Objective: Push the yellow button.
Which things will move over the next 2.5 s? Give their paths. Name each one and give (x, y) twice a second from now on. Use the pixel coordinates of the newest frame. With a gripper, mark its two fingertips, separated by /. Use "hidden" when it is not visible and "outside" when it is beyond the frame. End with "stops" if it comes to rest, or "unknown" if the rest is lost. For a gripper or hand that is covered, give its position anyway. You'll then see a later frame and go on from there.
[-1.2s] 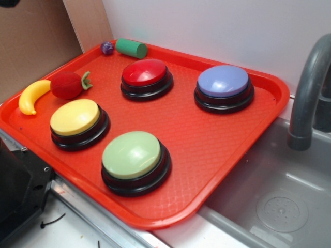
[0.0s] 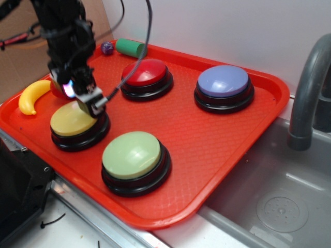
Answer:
yellow button with black base: (80, 126) (65, 131) (59, 132) stops
robot's right gripper: (78, 92)/(100, 107) (90, 116)/(109, 135) (77, 75)/(98, 94) (64, 65)/(85, 83) (56, 62)/(79, 80) (46, 52)/(70, 68)

